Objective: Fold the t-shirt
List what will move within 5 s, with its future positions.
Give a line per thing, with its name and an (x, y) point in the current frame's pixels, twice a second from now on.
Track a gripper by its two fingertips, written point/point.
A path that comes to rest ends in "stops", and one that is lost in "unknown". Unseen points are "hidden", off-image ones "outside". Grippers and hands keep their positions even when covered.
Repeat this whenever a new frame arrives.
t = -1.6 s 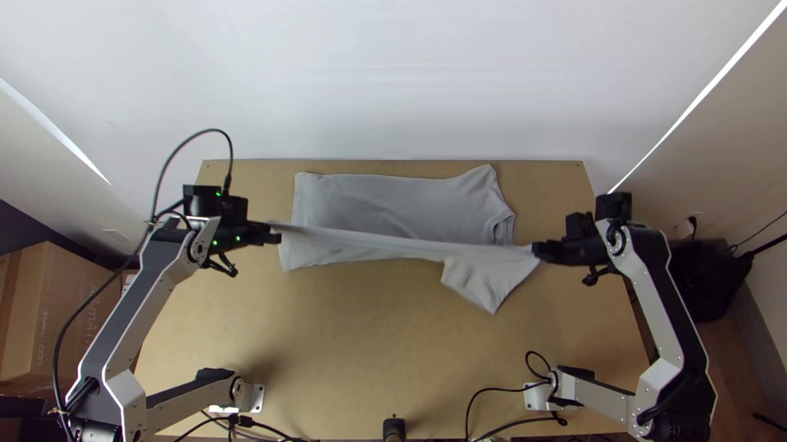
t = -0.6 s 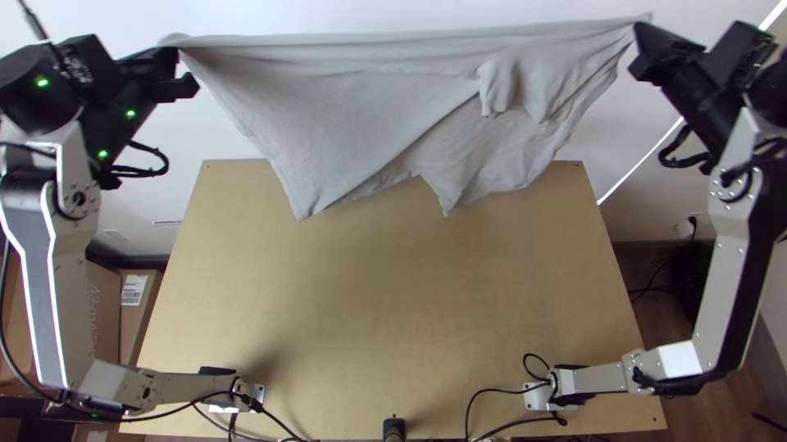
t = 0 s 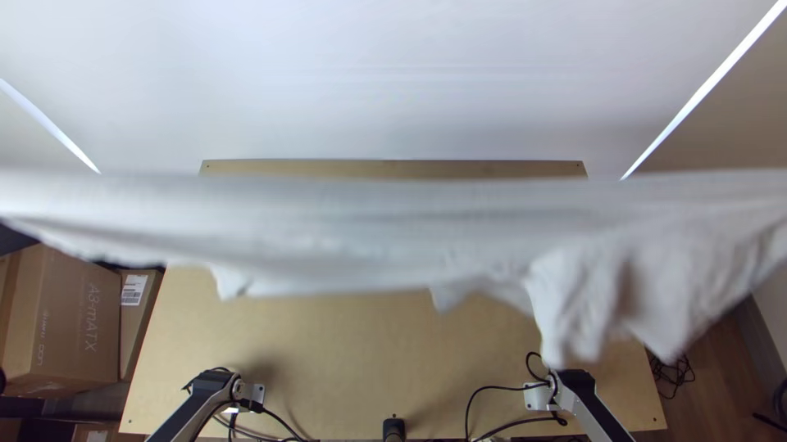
grey t-shirt: (418, 246) (411, 296) (403, 346) (401, 316) (398, 286) (396, 261) (396, 262) (396, 265) (397, 269) stops
robot's left gripper: outside (138, 195)/(187, 199) (252, 247)/(285, 251) (269, 227)/(298, 227) (272, 186)/(299, 184) (278, 170)/(303, 167) (277, 186)/(302, 180) (275, 201)/(301, 196) (276, 220)/(301, 215) (268, 230)/(293, 224) (262, 233)/(288, 229)
robot's right gripper: outside (598, 176)/(634, 168) (500, 235)/(527, 236) (486, 211)/(511, 218) (476, 180)/(499, 189) (474, 159)/(497, 170) (476, 173)/(500, 185) (482, 183)/(507, 195) (484, 200)/(510, 211) (482, 224)/(507, 235) (495, 213)/(522, 224)

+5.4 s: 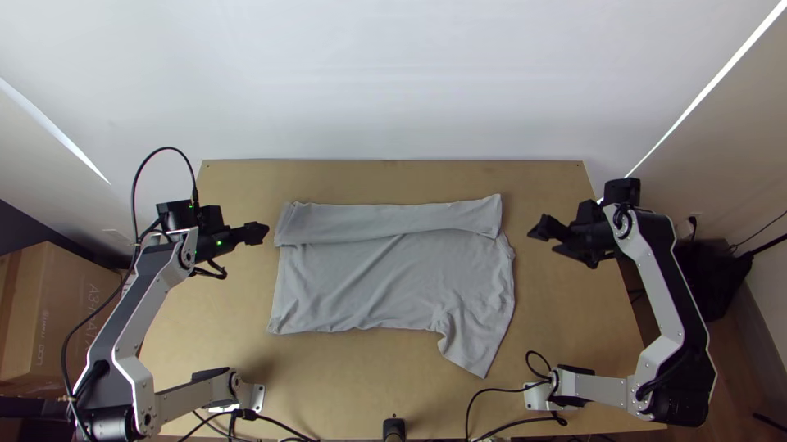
grey t-shirt: (397, 273) (397, 273) (397, 273) (397, 273) (397, 273) (397, 273) (398, 272) (400, 268) (401, 261) (399, 250) (395, 237)
robot's left gripper: (245, 234)/(272, 229) (238, 237)/(266, 234) (234, 239)/(263, 237) (256, 278)/(283, 288) (249, 321)/(270, 343) (259, 323)/(280, 343) (275, 315)/(295, 336) (255, 312)/(276, 328) (264, 298)/(264, 298) (262, 255)/(262, 255) (257, 214)/(277, 223)
robot's right gripper: (525, 233)/(553, 248) (510, 298)/(537, 309) (497, 304)/(524, 312) (488, 309)/(515, 314) (493, 306)/(520, 314) (494, 308)/(520, 315) (496, 307)/(522, 315) (504, 302)/(530, 312) (513, 289)/(539, 303) (506, 267)/(532, 280) (510, 227)/(510, 227)

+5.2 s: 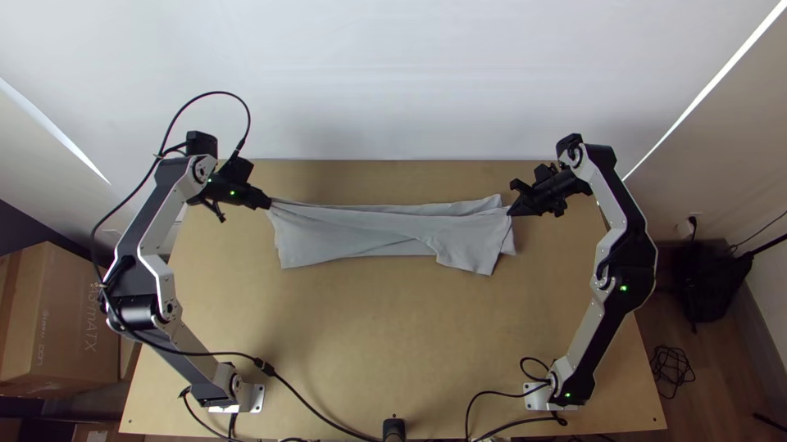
grey t-shirt: (392, 232) (394, 227) (395, 226) (395, 226) (395, 226) (395, 226) (368, 230) (324, 234) (336, 229) (364, 226) (372, 228)
robot's left gripper: (271, 202)/(271, 202) (288, 190)/(288, 190) (280, 192)/(301, 196) (257, 211)/(277, 208) (263, 224)/(282, 223) (296, 222)/(315, 222) (288, 231)/(308, 231) (212, 240)/(232, 233) (278, 205)/(300, 205) (353, 212)/(378, 216) (398, 209)/(424, 216)
robot's right gripper: (507, 213)/(507, 213) (496, 199)/(496, 199) (488, 186)/(509, 201) (511, 187)/(532, 204) (504, 192)/(520, 212) (504, 195)/(521, 215) (508, 200)/(524, 220) (506, 205)/(522, 224) (503, 206)/(520, 224) (503, 215)/(521, 234) (491, 230)/(511, 247)

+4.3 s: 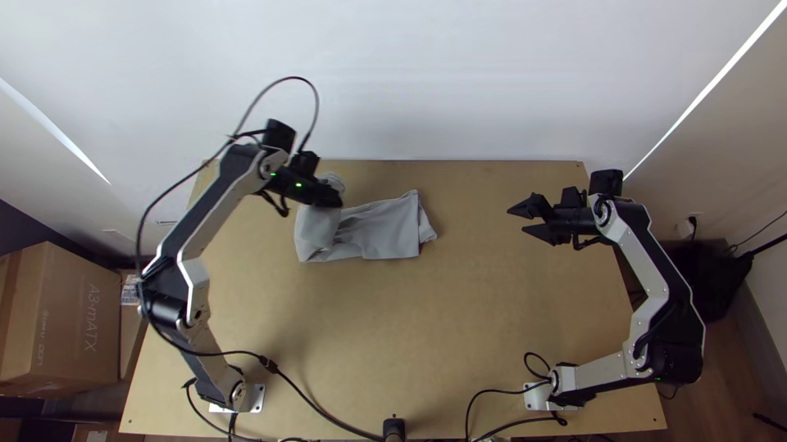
grey t-shirt: (362, 226) (369, 227) (376, 228) (376, 228) (376, 228) (376, 228) (376, 228) (376, 228) (369, 228) (421, 204) (518, 193)
robot's left gripper: (330, 205)/(354, 208) (381, 211)/(406, 217) (413, 182)/(440, 187) (307, 118)/(340, 121) (221, 136)/(258, 133) (141, 152)/(183, 143) (143, 158)/(184, 148) (146, 159)/(187, 149) (142, 159)/(183, 149) (140, 159)/(181, 149) (149, 152)/(190, 144)
robot's right gripper: (505, 208)/(522, 227) (496, 226)/(515, 243) (469, 241)/(492, 254) (438, 208)/(462, 215) (397, 199)/(422, 203) (386, 190)/(410, 196) (429, 182)/(451, 192) (417, 206)/(435, 217) (389, 221)/(411, 226) (444, 193)/(464, 204) (544, 189)/(560, 209)

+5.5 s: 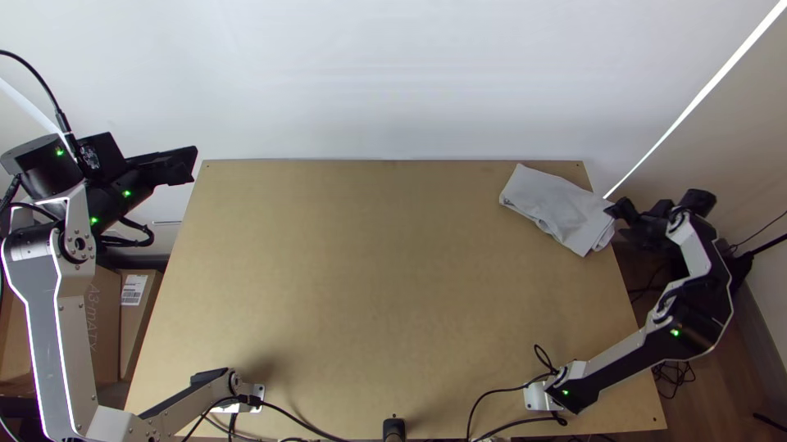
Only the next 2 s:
robot's left gripper: (164, 155)/(204, 149) (156, 147)/(197, 141) (126, 176)/(176, 176) (175, 249)/(216, 248) (224, 273)/(254, 270)
robot's right gripper: (603, 206)/(621, 229) (673, 148)/(715, 165) (747, 82)/outside (597, 212)/(651, 206) (540, 258)/(578, 252)

